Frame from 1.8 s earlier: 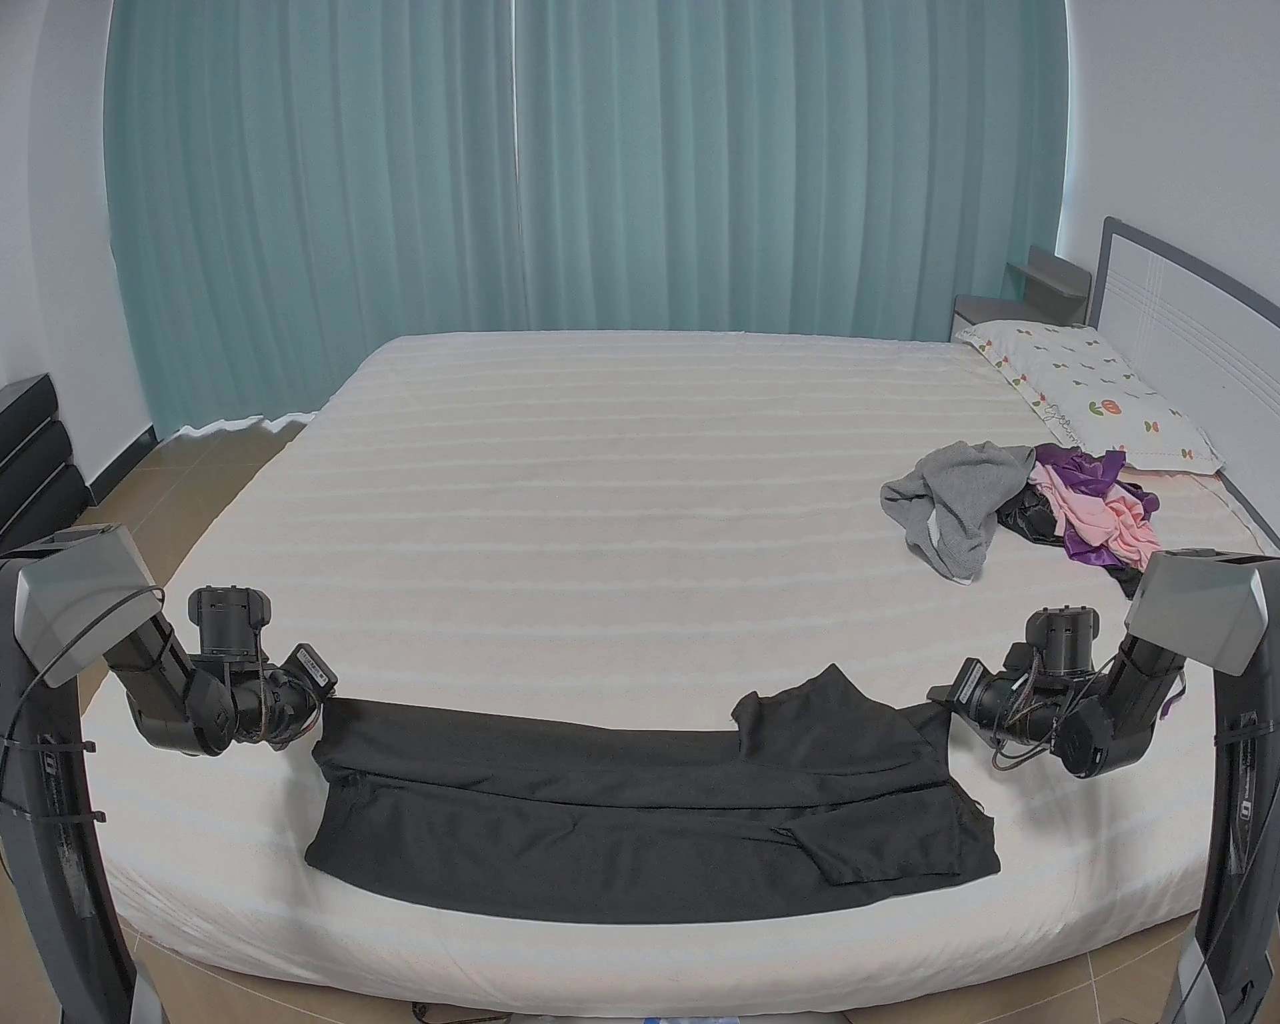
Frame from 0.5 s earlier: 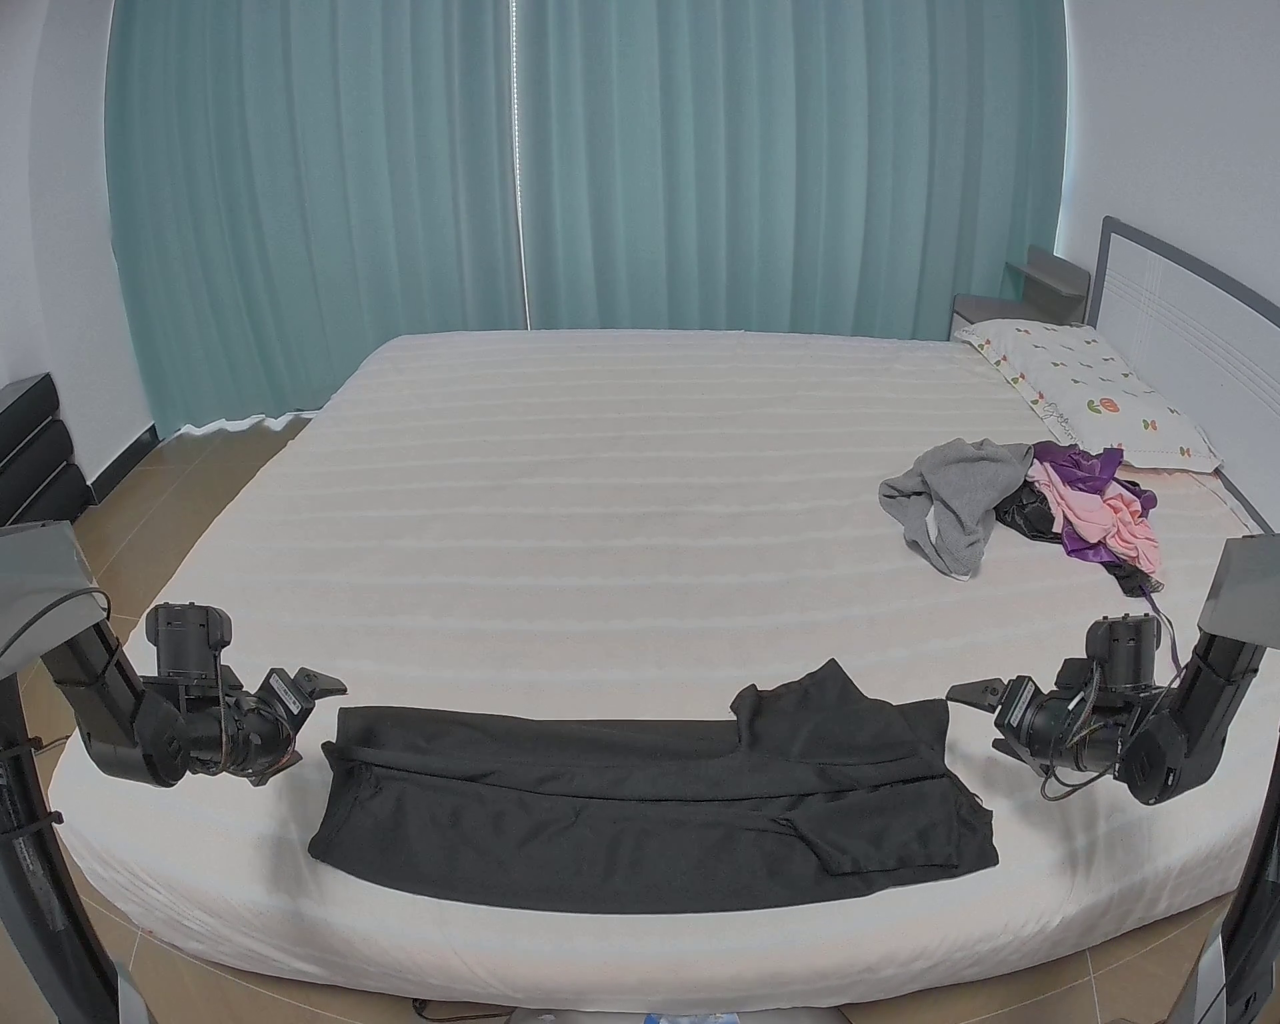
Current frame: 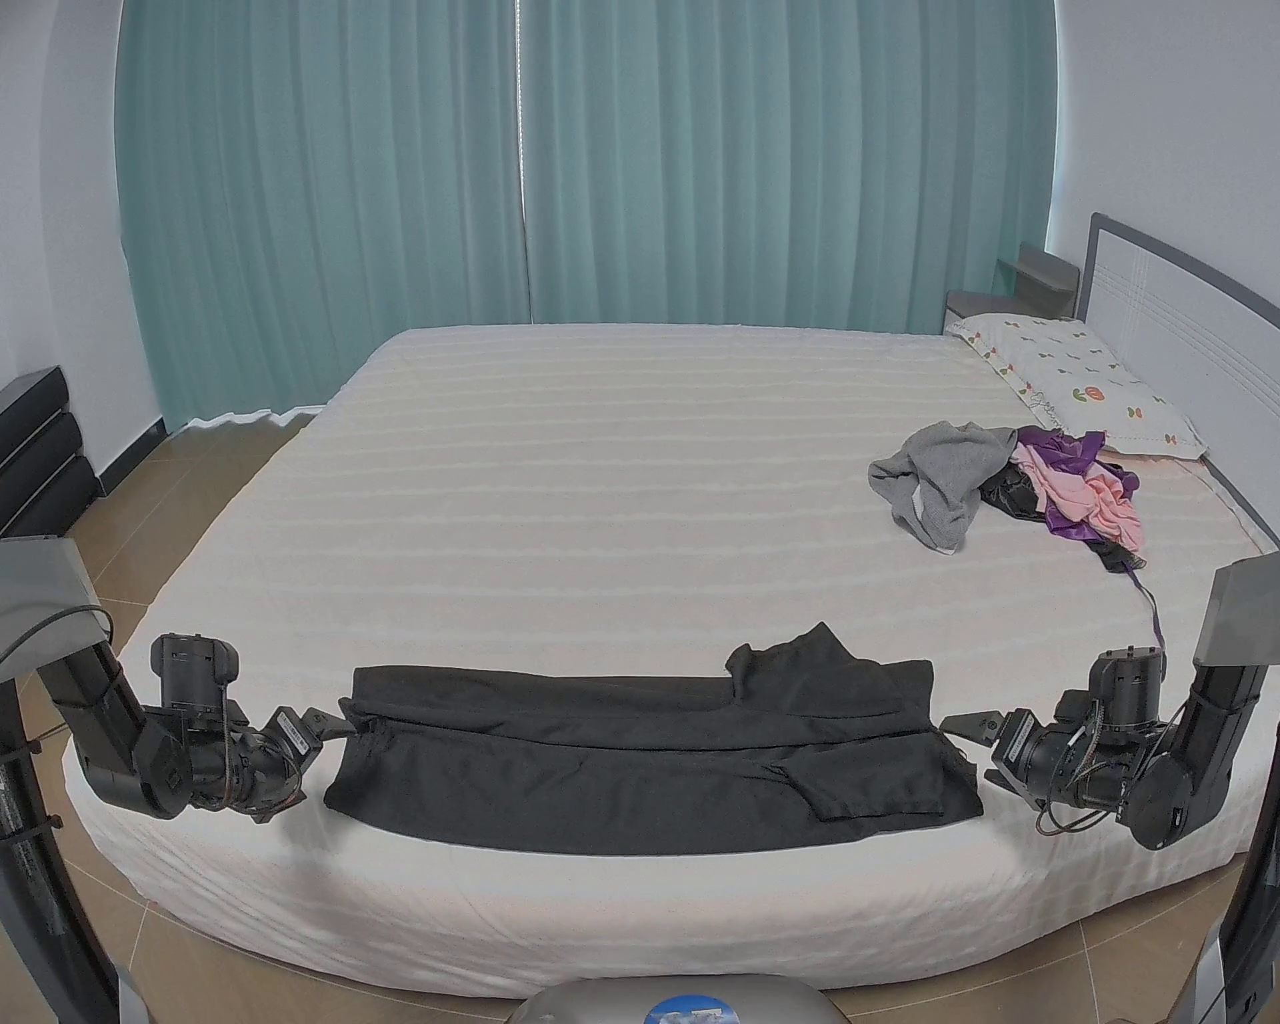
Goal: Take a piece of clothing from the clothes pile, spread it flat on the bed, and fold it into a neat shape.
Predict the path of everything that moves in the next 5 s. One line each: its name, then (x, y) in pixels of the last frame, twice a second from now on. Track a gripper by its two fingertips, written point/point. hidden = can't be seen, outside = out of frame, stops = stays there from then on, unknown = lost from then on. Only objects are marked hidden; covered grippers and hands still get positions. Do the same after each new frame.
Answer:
black shirt: (660, 752) (660, 749) (658, 748) (654, 750) (654, 750) (653, 750) (652, 751) (652, 754) (652, 758) (652, 765) (652, 781)
robot's left gripper: (304, 794)/(352, 733) (327, 796)/(372, 752) (325, 809)/(329, 806) (315, 815)/(319, 812) (313, 810)/(316, 807) (311, 807)/(316, 804) (303, 791)/(306, 789) (301, 812)/(305, 809) (275, 826)/(341, 788) (281, 782)/(337, 731) (291, 775)/(344, 720)
robot's right gripper: (944, 728)/(988, 776) (939, 739)/(984, 786) (930, 762)/(977, 806) (924, 780)/(976, 822) (900, 778)/(956, 818) (914, 780)/(926, 789) (937, 776)/(941, 779) (940, 802)/(943, 805) (915, 788)/(970, 823) (962, 712)/(1008, 757) (964, 708)/(1009, 754)

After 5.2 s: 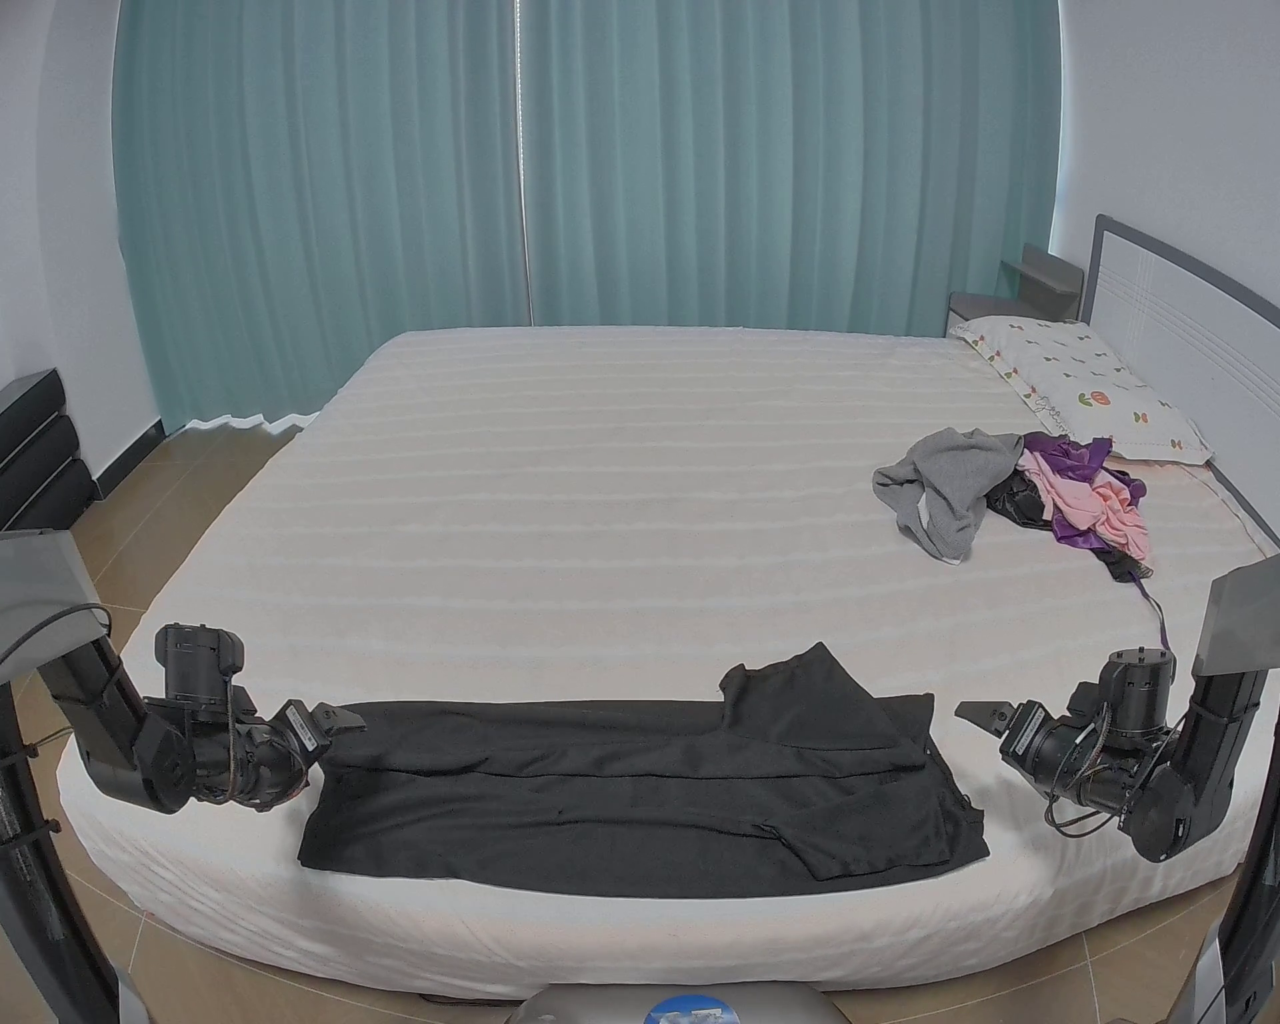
robot's left gripper: (309, 782)/(363, 728) (330, 764)/(352, 743) (334, 716)/(338, 713) (329, 709)/(332, 706) (328, 723)/(331, 720) (324, 734)/(327, 730) (322, 749)/(325, 745) (324, 755)/(327, 752) stops
robot's right gripper: (960, 713)/(1005, 758) (943, 720)/(991, 764) (880, 702)/(929, 757) (858, 698)/(915, 735) (838, 692)/(893, 725) (875, 720)/(879, 722) (884, 718)/(892, 722) (845, 696)/(899, 720) (868, 718)/(871, 719) (899, 715)/(902, 717) (919, 742)/(922, 744)

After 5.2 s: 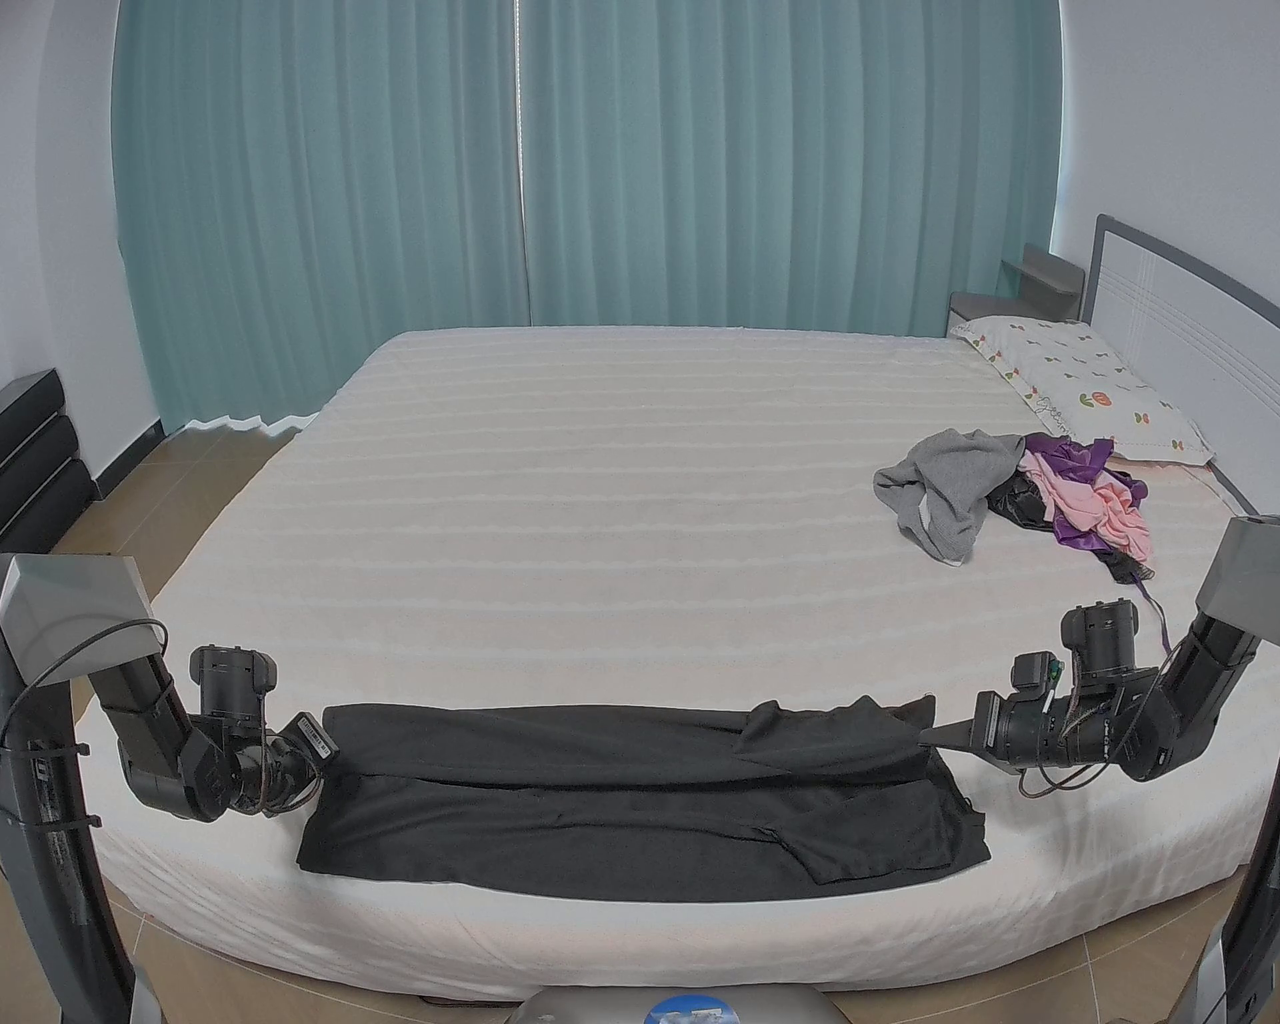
black shirt: (648, 796) (647, 797) (646, 798) (646, 798) (646, 798) (646, 798) (643, 780) (639, 761) (638, 751) (638, 753) (640, 773)
robot's left gripper: (321, 763)/(324, 760) (319, 764)/(322, 762) (319, 765)/(322, 762) (319, 764)/(322, 761) (319, 764)/(322, 761) (316, 757)/(319, 754) (312, 695)/(315, 692) (313, 625)/(316, 622) (319, 620)/(322, 617) (319, 619)/(322, 616) (315, 666)/(318, 663)
robot's right gripper: (924, 740)/(926, 741) (917, 762)/(920, 763) (898, 757)/(951, 784) (872, 753)/(935, 802) (851, 744)/(919, 792) (889, 766)/(893, 769) (898, 684)/(901, 688) (895, 611)/(898, 615) (897, 586)/(900, 590) (892, 595)/(895, 598) (902, 644)/(905, 647)

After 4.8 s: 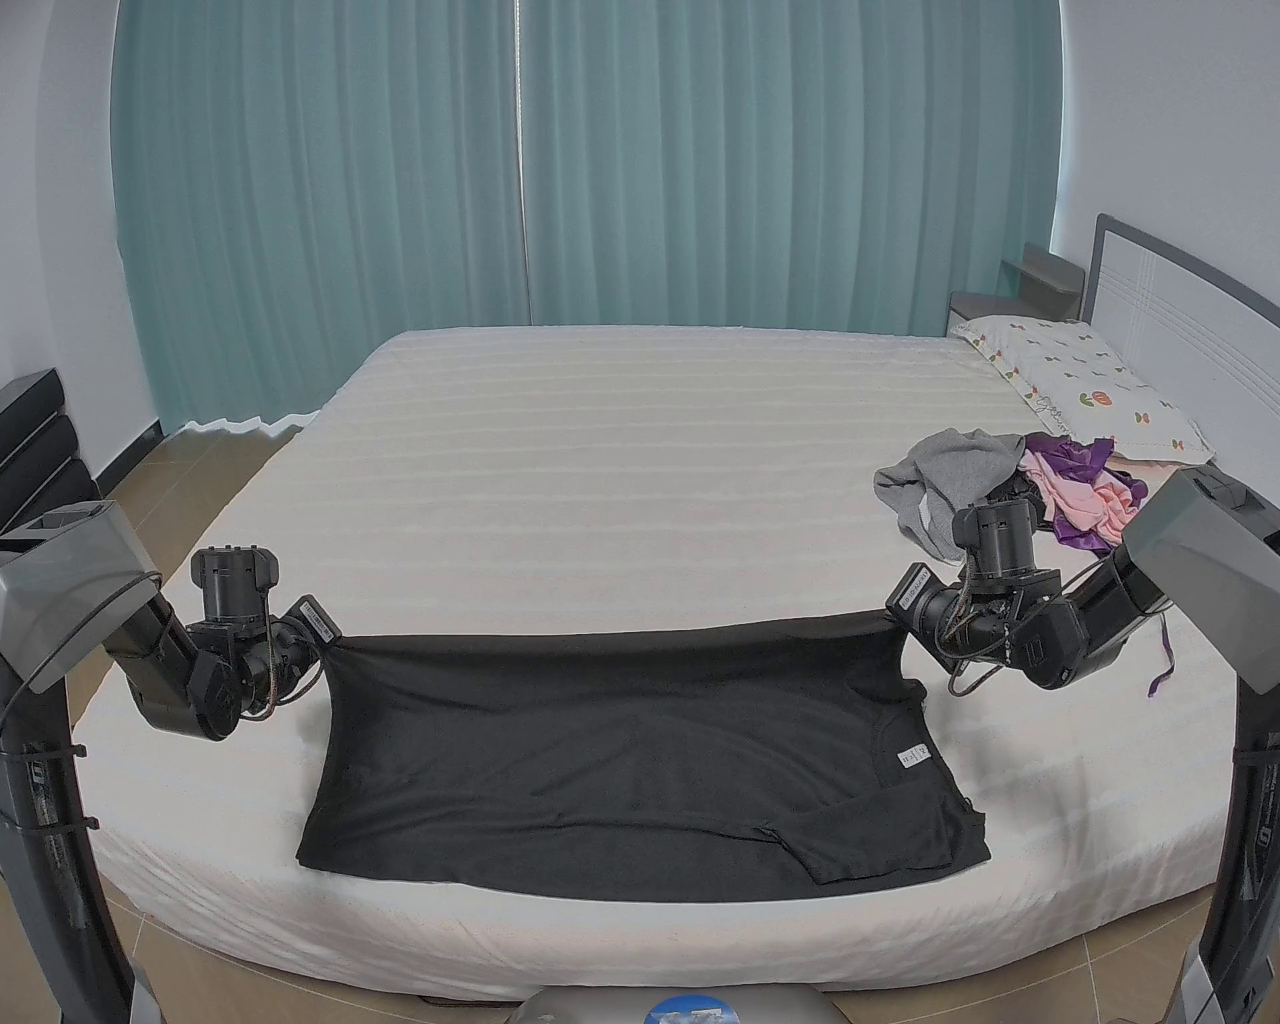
black shirt: (638, 760) (644, 792) stops
robot's left gripper: (319, 640)/(322, 636) (309, 703)/(313, 701) (313, 749)/(317, 746) (280, 751)/(343, 707) (309, 718)/(368, 674) (340, 712)/(346, 706) (332, 709)/(335, 706) (328, 707)/(331, 704) (327, 708)/(330, 704) (292, 728)/(339, 673) (297, 757)/(345, 699)
robot's right gripper: (896, 618)/(899, 622) (913, 694)/(917, 697) (904, 749)/(913, 755) (893, 694)/(951, 745) (910, 664)/(955, 719) (908, 661)/(950, 714) (897, 663)/(941, 709) (905, 683)/(915, 694) (920, 683)/(923, 687) (905, 648)/(949, 695) (922, 662)/(968, 710)

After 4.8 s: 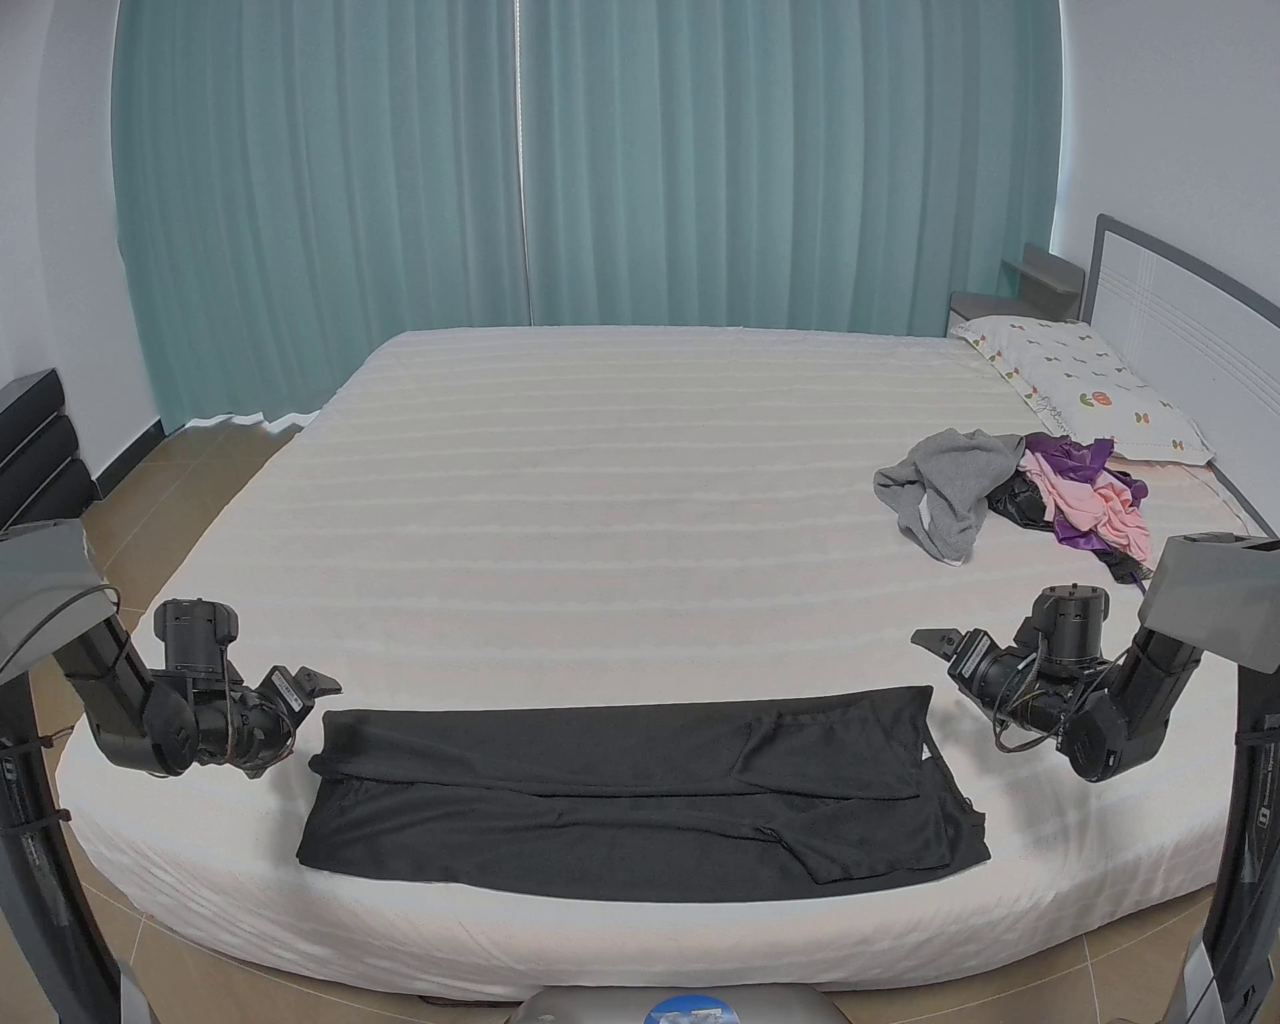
robot's left gripper: (290, 750)/(337, 691) (318, 785)/(376, 738) (338, 785)/(401, 747) (342, 798)/(405, 763) (363, 785)/(366, 783) (347, 769)/(350, 767) (349, 773)/(352, 771) (350, 778)/(353, 776) (345, 779)/(348, 777) (346, 782)/(349, 780) (310, 798)/(372, 760)
robot's right gripper: (916, 643)/(962, 691) (925, 685)/(968, 733) (918, 705)/(963, 751) (918, 708)/(963, 754) (921, 708)/(965, 754) (921, 707)/(965, 754) (905, 754)/(955, 782) (907, 795)/(939, 805) (932, 787)/(935, 788) (931, 775)/(934, 777) (907, 764)/(957, 786)

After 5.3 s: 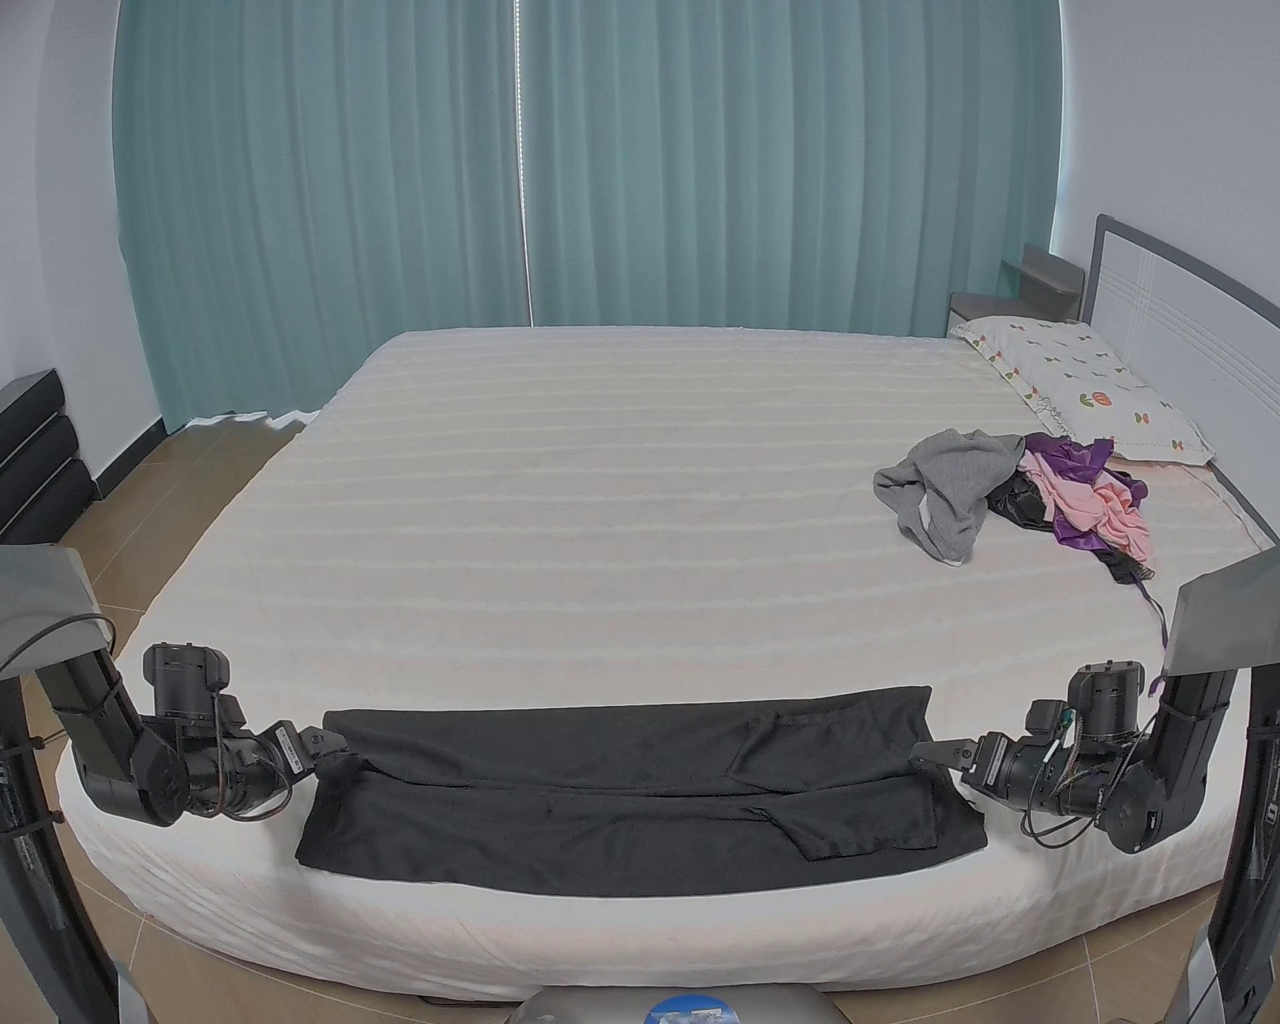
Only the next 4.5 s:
black shirt: (646, 794) (646, 794) (646, 794) (645, 794) (644, 794) (646, 792) (648, 766) (628, 765) (596, 765) (548, 765)
robot's left gripper: (282, 783)/(344, 746) (310, 753)/(373, 725) (325, 785)/(392, 774) (342, 785)/(370, 780) (346, 765)/(351, 764) (354, 751)/(359, 749) (360, 733)/(365, 731) (379, 718)/(384, 716) (414, 692)/(421, 690) (490, 674)/(497, 672)
robot's right gripper: (917, 752)/(965, 779) (928, 741)/(974, 770) (926, 745)/(972, 775) (924, 746)/(971, 775) (934, 739)/(979, 769) (974, 699)/(1014, 736) stops

